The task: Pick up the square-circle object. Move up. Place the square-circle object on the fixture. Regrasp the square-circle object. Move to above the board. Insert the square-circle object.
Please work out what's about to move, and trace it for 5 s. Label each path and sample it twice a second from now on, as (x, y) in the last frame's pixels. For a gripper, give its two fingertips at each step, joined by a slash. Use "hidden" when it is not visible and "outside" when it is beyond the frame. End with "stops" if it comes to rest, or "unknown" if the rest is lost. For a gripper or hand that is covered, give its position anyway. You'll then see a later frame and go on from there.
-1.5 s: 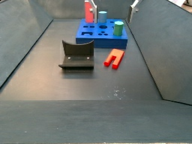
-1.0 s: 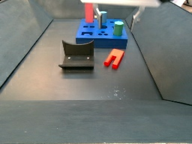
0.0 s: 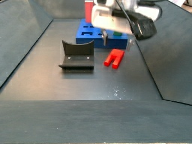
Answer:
red two-pronged square-circle object: (115, 58) (115, 58) (116, 58) (115, 58) (114, 56) (115, 50) (116, 40) (118, 26) (114, 18) (107, 11) (101, 4)
gripper: (106, 45)/(126, 49) (108, 54)/(127, 59) (113, 56)/(122, 58) (112, 56)/(121, 58) (111, 54)/(120, 57) (112, 49)/(120, 51) (113, 39)/(122, 41) (114, 24)/(124, 27) (115, 11)/(126, 13) (105, 7)/(117, 8) (95, 4)/(107, 5)

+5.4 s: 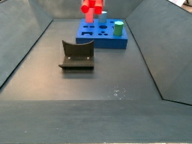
red two-pronged square-circle object: (93, 4) (83, 14) (77, 16) (77, 17) (78, 35) (78, 49) (77, 51) stops
gripper: (87, 4)/(99, 5) (77, 14)/(89, 15) (71, 13)/(82, 14) (71, 13)/(83, 13) (73, 30)/(83, 30) (73, 47)/(82, 47) (69, 49)/(86, 48) (64, 38)/(87, 38) (61, 22)/(86, 22) (63, 4)/(88, 3) (63, 5)/(88, 3)

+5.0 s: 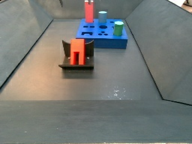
red two-pronged square-circle object: (77, 51) (77, 51) (77, 51) (77, 51) (77, 51) (77, 51) (77, 51) (77, 51) (78, 51) (77, 41) (75, 27)
gripper: (63, 5)/(88, 3) (63, 6)/(88, 3) (63, 6)/(89, 4) (63, 5)/(89, 3) (62, 4)/(89, 2) (66, 20)/(91, 18) (67, 37)/(91, 35) (68, 48)/(90, 47) (68, 49)/(89, 47) (72, 42)/(83, 41) (70, 24)/(82, 23)

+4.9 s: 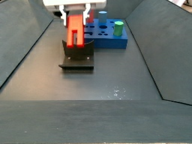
red two-pronged square-circle object: (75, 30) (75, 12) (75, 2) hidden hidden hidden hidden hidden (113, 0) (112, 0) (110, 1)
gripper: (71, 28)/(82, 28) (70, 10)/(82, 9) outside outside outside outside outside outside outside outside outside

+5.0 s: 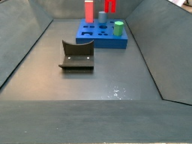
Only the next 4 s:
red two-pronged square-circle object: (110, 1) (112, 4) (114, 7) (116, 10) (116, 12) (116, 13) (115, 15) (117, 20) (113, 22)
gripper: outside outside (112, 4)/(119, 4) (112, 7)/(120, 7) (112, 9)/(119, 9) (112, 11)/(119, 10) (111, 13)/(118, 12) (113, 17)/(120, 17) (109, 20)/(116, 20)

